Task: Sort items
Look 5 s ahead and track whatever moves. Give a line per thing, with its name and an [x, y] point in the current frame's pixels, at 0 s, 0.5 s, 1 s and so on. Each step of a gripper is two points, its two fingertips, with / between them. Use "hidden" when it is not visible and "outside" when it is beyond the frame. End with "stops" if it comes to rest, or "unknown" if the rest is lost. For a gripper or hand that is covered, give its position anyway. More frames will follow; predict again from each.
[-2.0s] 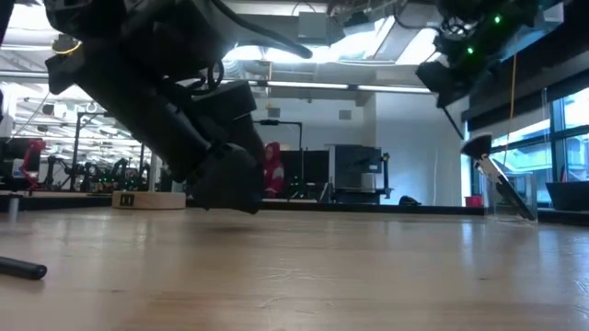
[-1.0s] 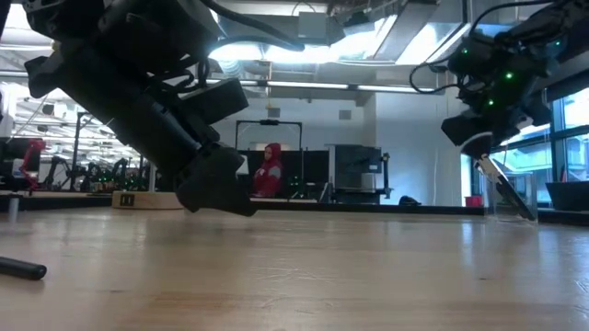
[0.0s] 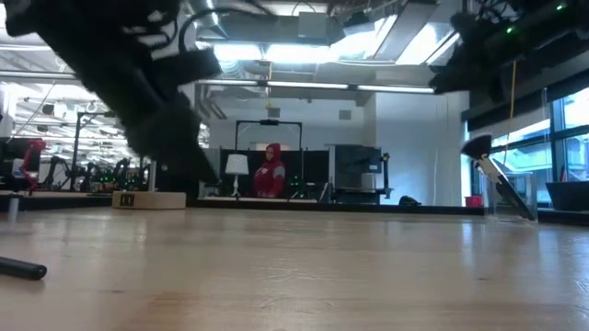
thin black makeup brush with silver ferrule: [17, 268] [17, 268] [17, 268] [17, 268] [17, 268] [17, 268] [15, 269] [87, 215] [182, 156] [260, 118] [289, 104]
robot's left gripper: [212, 176]/[216, 183] [236, 182]/[242, 190] [246, 195]/[252, 200] [129, 198]/[113, 192] outside outside outside [9, 251]/[0, 254] [220, 105]/[218, 108] [275, 84]/[272, 87] [274, 82]/[272, 84]
robot's right gripper: [427, 90]/[431, 95] [407, 59]/[406, 64] [403, 58]/[403, 62] [393, 55]/[393, 59] [394, 45]/[395, 50] [389, 55]/[390, 60] [389, 56]/[389, 60] [389, 56]/[389, 61] [368, 81]/[366, 88] [311, 89]/[308, 99] [290, 77]/[286, 88]

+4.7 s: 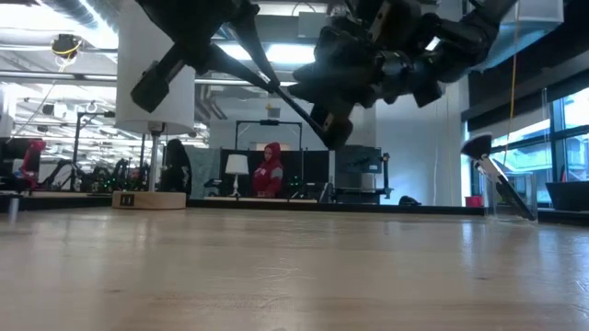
thin black makeup brush with silver ferrule: [291, 103] [287, 105] [285, 109] [283, 113] [281, 118] [272, 180] [273, 216] [277, 223] [285, 223] [325, 223] [359, 216]
robot's left gripper: [275, 85]/[273, 87] [275, 84]/[272, 86] [277, 82]/[274, 85] [278, 90]/[276, 93] [276, 92]/[270, 102] [247, 107]/[236, 127] [213, 143]/[216, 154] [133, 194]/[142, 203] [130, 189]/[138, 197] stops
robot's right gripper: [296, 77]/[292, 88] [285, 82]/[282, 93] [279, 87]/[277, 98] [279, 94]/[279, 95] [276, 98]/[276, 99] [279, 103]/[279, 104] [308, 163]/[310, 167] [283, 163]/[294, 168] [267, 216]/[280, 219] [315, 238]/[317, 237] [339, 259]/[340, 259]

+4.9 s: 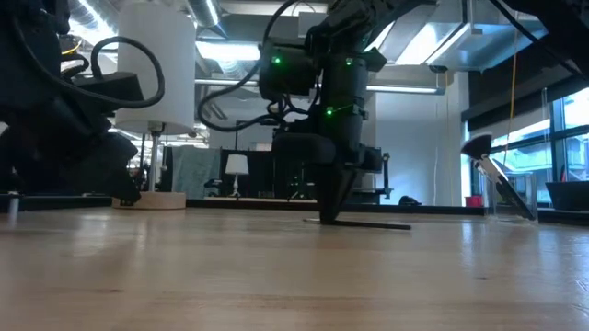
thin black makeup brush with silver ferrule: [357, 223] [368, 186] [379, 148] [396, 208] [407, 225] [409, 226] [411, 226] [407, 207] [399, 176] [431, 95] [471, 75]
robot's left gripper: [129, 189]/[138, 197] [128, 190]/[137, 198] [115, 196]/[123, 204] [121, 192]/[129, 199] [127, 189]/[137, 197] [137, 193]/[146, 200] [133, 196]/[141, 204] stops
robot's right gripper: [340, 253]/[341, 252] [318, 225]/[319, 224] [338, 126]/[339, 127] [410, 98]/[411, 98] [411, 107]/[411, 108] [385, 184]/[385, 186] [387, 232]/[385, 230] [398, 260]/[398, 259] [385, 213]/[385, 212] [404, 82]/[404, 82] [466, 67]/[467, 66]

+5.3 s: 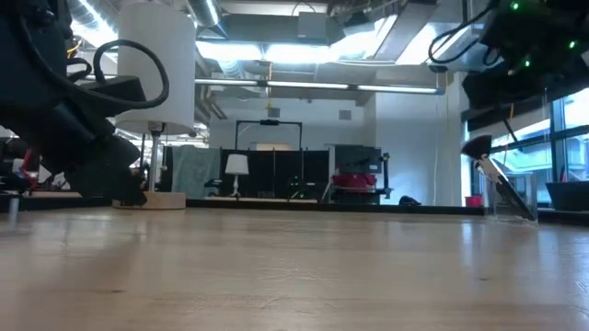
thin black makeup brush with silver ferrule: [500, 110] [494, 135] [495, 159] [501, 183] [502, 188] stops
robot's left gripper: [136, 193]/[144, 201] [139, 193]/[147, 202] [135, 197]/[143, 205] [136, 197]/[144, 205] [137, 196]/[146, 204] [195, 172]/[204, 179] [256, 83]/[265, 81] [224, 57]/[229, 50] [180, 27]/[179, 16] [165, 29]/[162, 17] [165, 28]/[160, 18]
robot's right gripper: [494, 104]/[495, 103] [480, 127]/[482, 126] [484, 144]/[485, 144] [478, 154]/[485, 152] [421, 119]/[429, 121] [372, 60]/[372, 62] [341, 17]/[341, 17] outside outside [468, 2]/[467, 2] [483, 21]/[483, 21]

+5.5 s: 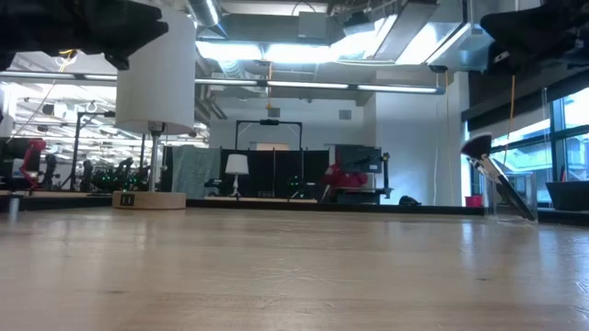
robot's left gripper: [169, 27]/[163, 16] [170, 36]/[163, 26] [169, 48]/[163, 40] [157, 37]/[150, 27] [154, 38]/[145, 30] [155, 56]/[147, 49] [158, 63]/[153, 56] stops
robot's right gripper: [478, 28]/[478, 29] [465, 61]/[465, 61] [471, 61]/[471, 62] [471, 55]/[471, 55] [467, 63]/[466, 64] [462, 63]/[459, 65] [462, 64]/[459, 66] [462, 76]/[459, 78] stops

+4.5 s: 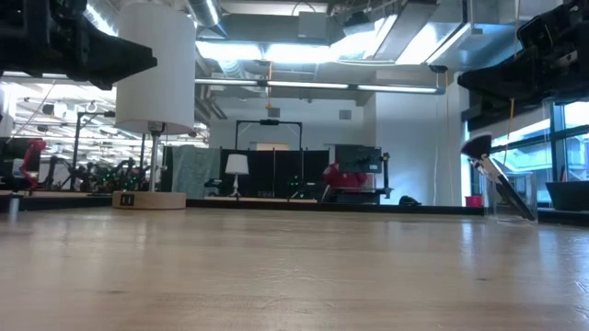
robot's right gripper: [462, 78]/[459, 80] [462, 78]/[459, 80] [462, 78]/[459, 80] [462, 78]/[459, 80] [462, 78]/[459, 80] [462, 91]/[460, 92] [463, 98]/[460, 99] stops

